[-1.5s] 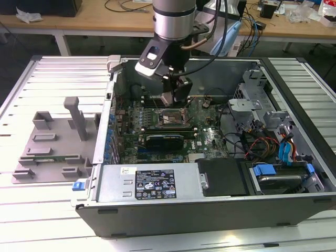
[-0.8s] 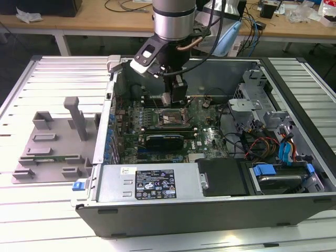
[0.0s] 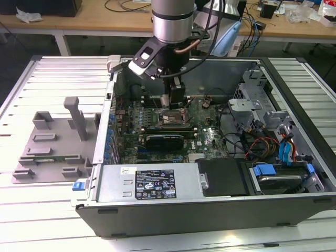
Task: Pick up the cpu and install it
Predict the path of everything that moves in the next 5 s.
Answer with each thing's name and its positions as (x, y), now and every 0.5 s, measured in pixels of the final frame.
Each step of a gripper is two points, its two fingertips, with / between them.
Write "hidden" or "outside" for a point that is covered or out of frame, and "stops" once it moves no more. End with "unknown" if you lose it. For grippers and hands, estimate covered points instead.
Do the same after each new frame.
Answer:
square silver CPU: (170, 101) (169, 103) (169, 106) (169, 107) (170, 109) (170, 110) (171, 112) (171, 113) stops
gripper: (173, 109)/(169, 98) (172, 112)/(169, 101) (172, 113)/(169, 102) (173, 115)/(171, 103) (173, 116)/(171, 104) (172, 116)/(171, 105) (173, 118)/(171, 107) (173, 120)/(172, 109) (173, 121)/(171, 111) stops

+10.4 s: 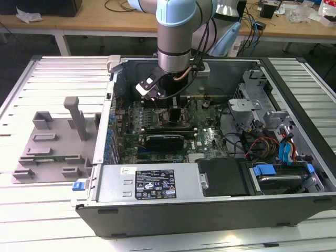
gripper: (173, 125)/(171, 113) (173, 124)/(171, 112) (173, 124)/(171, 112) (173, 123)/(171, 111) (173, 123)/(171, 111) (173, 122)/(171, 110) (173, 122)/(171, 110) (172, 118)/(172, 115) stops

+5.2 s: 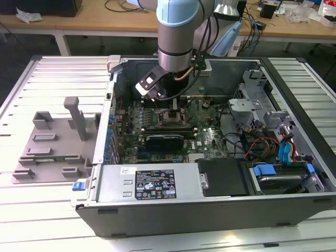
gripper: (172, 117)/(172, 116) (172, 117)/(172, 117) (172, 117)/(172, 117) (172, 117)/(172, 117) (172, 115)/(172, 115) (173, 111)/(173, 111) (173, 108)/(173, 108) (173, 107)/(173, 107) (173, 104)/(173, 104) stops

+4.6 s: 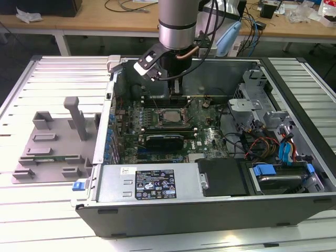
gripper: (173, 104)/(173, 103) (173, 103)/(173, 103) (174, 101)/(174, 101) (174, 98)/(174, 98) (175, 98)/(175, 98) (181, 98)/(181, 98) (188, 98)/(188, 98) (194, 98)/(194, 97) (201, 98)/(201, 97) (206, 99)/(206, 99) (206, 103)/(206, 103)

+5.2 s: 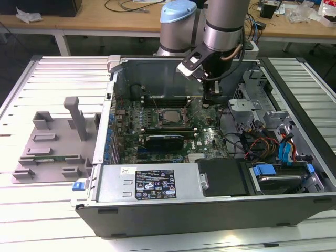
metal CPU socket retention plate: (193, 110) (193, 110) (191, 111) (186, 112) (181, 114) (176, 115) (172, 117) stops
gripper: (206, 104)/(206, 104) (204, 107)/(204, 107) (202, 107)/(202, 107) (195, 108)/(195, 107) (188, 108)/(188, 108) (186, 108)/(186, 108) (184, 108)/(184, 108) (183, 108)/(183, 108) (177, 110)/(177, 110) stops

